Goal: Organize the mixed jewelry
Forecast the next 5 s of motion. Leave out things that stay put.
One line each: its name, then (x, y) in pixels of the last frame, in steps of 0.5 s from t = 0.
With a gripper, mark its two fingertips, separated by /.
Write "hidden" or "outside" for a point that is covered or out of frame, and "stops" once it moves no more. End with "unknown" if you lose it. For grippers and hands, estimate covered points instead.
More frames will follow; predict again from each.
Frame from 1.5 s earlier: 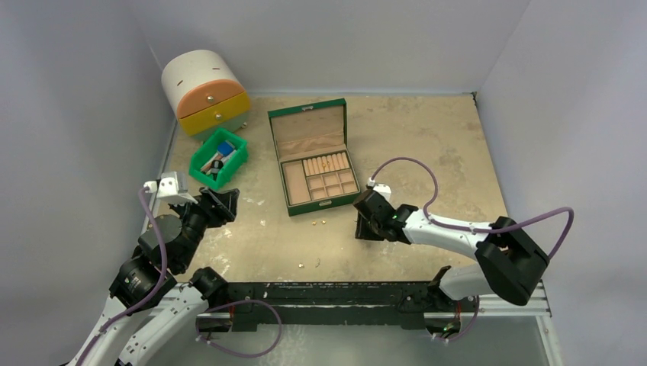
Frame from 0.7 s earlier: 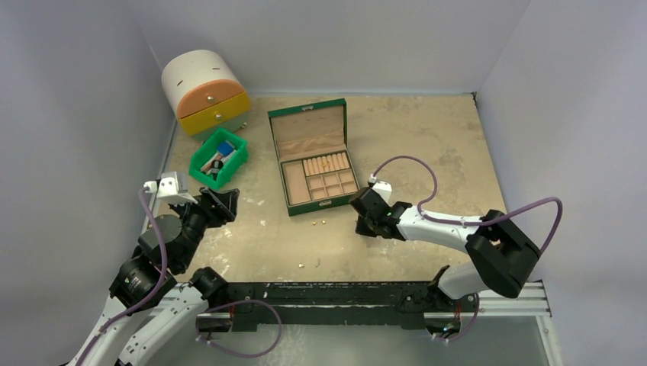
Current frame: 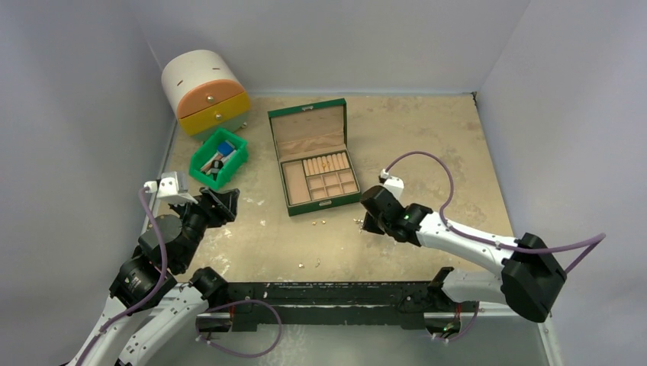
robot's right gripper: (366, 222)/(366, 222) (365, 222)/(370, 223) (364, 224)/(368, 224) (364, 225)/(367, 225) (365, 223)/(365, 223) (369, 220)/(369, 220) (364, 200)/(364, 200) (350, 172)/(350, 172) (352, 168)/(352, 168) (348, 170)/(348, 170) (347, 172)/(350, 172)

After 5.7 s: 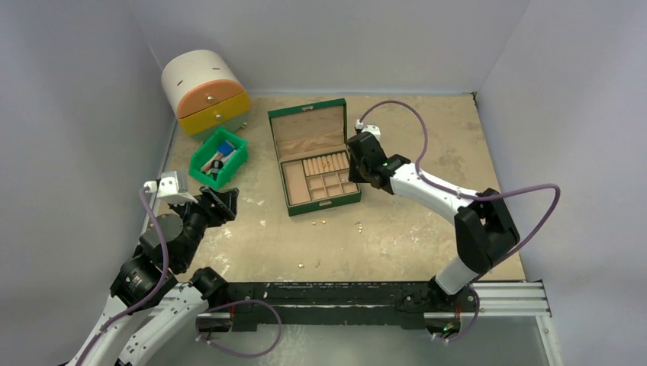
robot's right gripper: (352, 173)/(355, 173) (359, 198)/(363, 199) (354, 223)/(362, 223) (354, 224)/(359, 224) (358, 223)/(358, 223) (360, 209)/(360, 209) (355, 181)/(355, 181) (349, 173)/(349, 173) (346, 175)/(346, 175) (345, 169)/(350, 169) (339, 196)/(345, 196)

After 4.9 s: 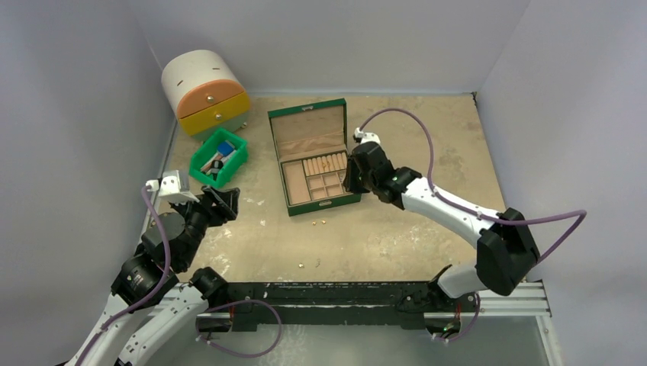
small gold earring: (323, 221) hidden hidden hidden hidden hidden hidden hidden hidden hidden (312, 182)
robot's right gripper: (344, 183)/(349, 183) (330, 212)/(337, 211) (319, 216)/(327, 214) (321, 220)/(325, 218) (321, 219)/(322, 219) (322, 218)/(322, 218) (323, 209)/(323, 209) (323, 197)/(323, 197) (318, 182)/(318, 182) (315, 179)/(315, 179) (310, 178)/(313, 177)

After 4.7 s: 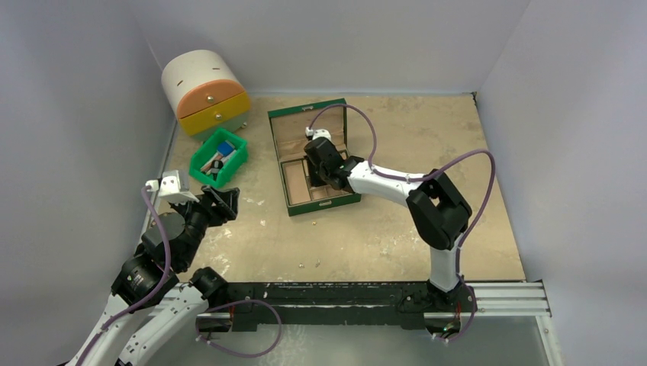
robot's right gripper: (312, 178)/(312, 178) (313, 177)/(316, 177) (315, 193)/(320, 191) (313, 218)/(321, 217) (312, 225)/(320, 223) (309, 223)/(316, 222) (312, 222)/(313, 222) (314, 222)/(314, 222) (318, 212)/(318, 212) (324, 179)/(324, 179) (320, 180)/(320, 180)

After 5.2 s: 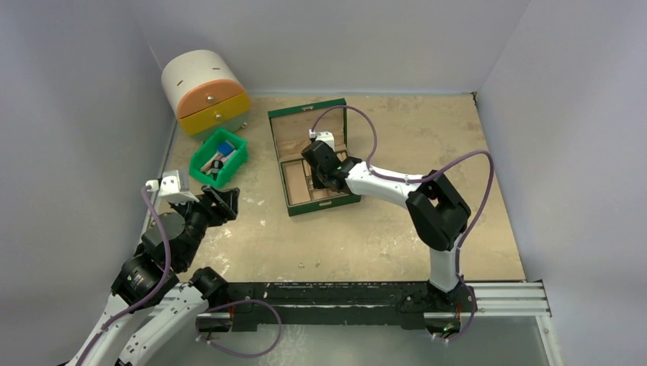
robot's right gripper: (320, 179)/(320, 179) (317, 176)/(321, 175) (319, 199)/(325, 198) (314, 243)/(322, 241) (318, 259)/(325, 257) (318, 260)/(323, 259) (318, 259)/(320, 259) (318, 259)/(318, 259) (317, 238)/(317, 238) (327, 199)/(327, 199) (339, 179)/(339, 179)

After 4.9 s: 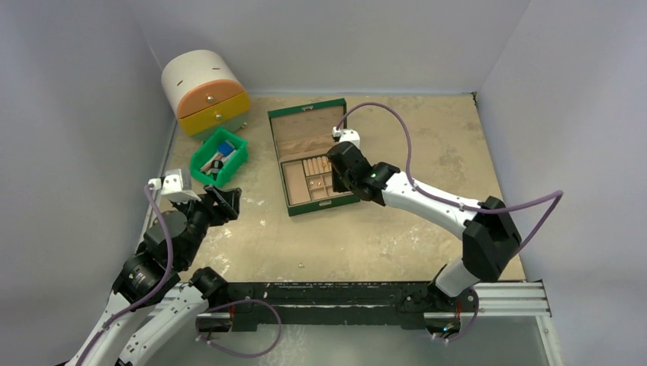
robot's right gripper: (337, 180)/(337, 180) (336, 183)/(336, 183) (335, 186)/(335, 186) (334, 185)/(337, 184) (316, 212)/(320, 211) (305, 262)/(309, 259) (300, 269)/(306, 265) (299, 267)/(306, 264) (299, 266)/(303, 264) (300, 263)/(300, 263) (304, 258)/(304, 258)

